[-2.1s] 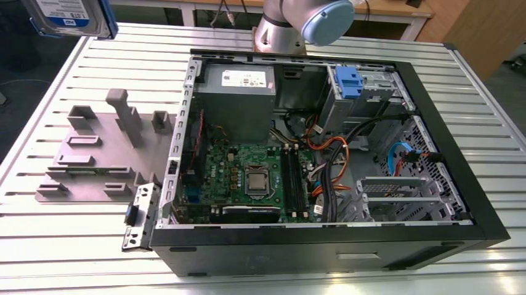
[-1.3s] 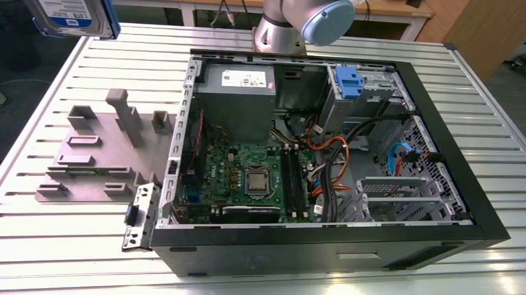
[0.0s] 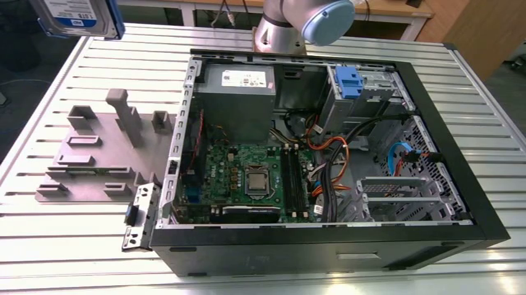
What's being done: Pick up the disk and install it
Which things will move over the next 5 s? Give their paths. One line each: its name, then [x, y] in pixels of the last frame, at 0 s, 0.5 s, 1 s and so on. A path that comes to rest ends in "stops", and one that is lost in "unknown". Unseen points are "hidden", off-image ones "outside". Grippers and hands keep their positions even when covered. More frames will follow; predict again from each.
hard disk in blue caddy: [77, 15] [79, 15] [81, 15] [82, 15] [84, 16] [86, 16] [87, 16] [89, 16] [91, 16] [93, 16] [97, 16]

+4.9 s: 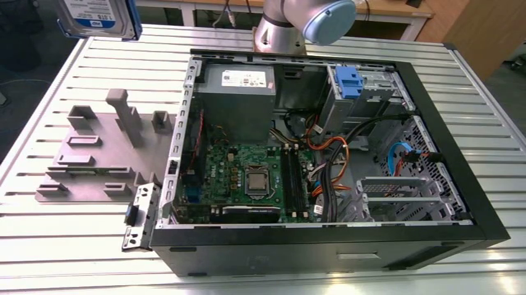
hard disk in blue caddy: [96, 16] [99, 16] [99, 17] [97, 18] [101, 18] [104, 18] [108, 18] [112, 18] [117, 19] [121, 19] [126, 19]

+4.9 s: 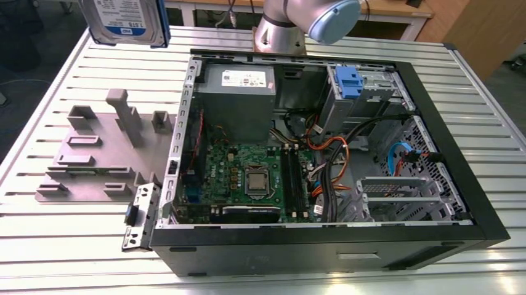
hard disk in blue caddy: [125, 19] [129, 19] [131, 19] [134, 19] [135, 19] [137, 19] [139, 19] [142, 19] [144, 20] stops

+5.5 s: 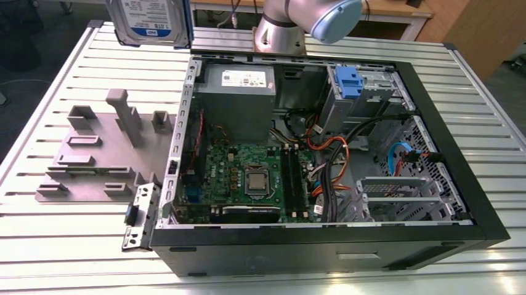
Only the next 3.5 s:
hard disk in blue caddy: [150, 20] [153, 20] [155, 20] [158, 20] [160, 20] [162, 20] stops

